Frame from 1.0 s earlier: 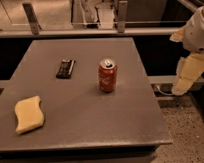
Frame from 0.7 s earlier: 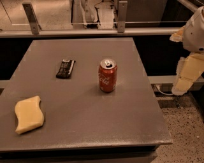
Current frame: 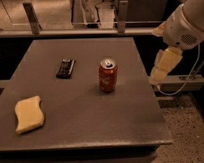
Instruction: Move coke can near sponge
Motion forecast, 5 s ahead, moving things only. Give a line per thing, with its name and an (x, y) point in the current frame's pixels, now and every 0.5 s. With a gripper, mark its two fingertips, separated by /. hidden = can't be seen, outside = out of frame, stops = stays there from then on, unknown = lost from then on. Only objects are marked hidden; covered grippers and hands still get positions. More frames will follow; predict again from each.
red coke can: (108, 75) (108, 75) (108, 75) (108, 75) (108, 74) (108, 71) (112, 70) (105, 66) (99, 63) (80, 67) (67, 76)
robot gripper: (154, 82)/(153, 33) (127, 79)/(129, 33) (113, 81)/(116, 39) (104, 85)/(110, 48) (101, 86)/(109, 54) (103, 80)/(106, 60) (107, 74)/(108, 60) (100, 71)/(100, 56) (92, 68)/(92, 51) (73, 73)/(71, 54) (61, 82)/(58, 62)

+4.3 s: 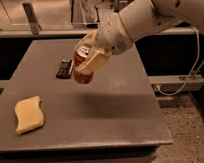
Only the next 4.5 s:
red coke can: (84, 64) (71, 73) (58, 82) (50, 88) (51, 89) (51, 90) (50, 90) (56, 90) stops
robot gripper: (77, 70)/(76, 52) (65, 79)/(63, 59) (52, 89)/(49, 67) (44, 95)/(41, 73) (44, 96)/(41, 74) (43, 97)/(41, 75) (43, 98)/(40, 75) (45, 105)/(39, 69) (51, 109)/(41, 63) (62, 109)/(49, 56)

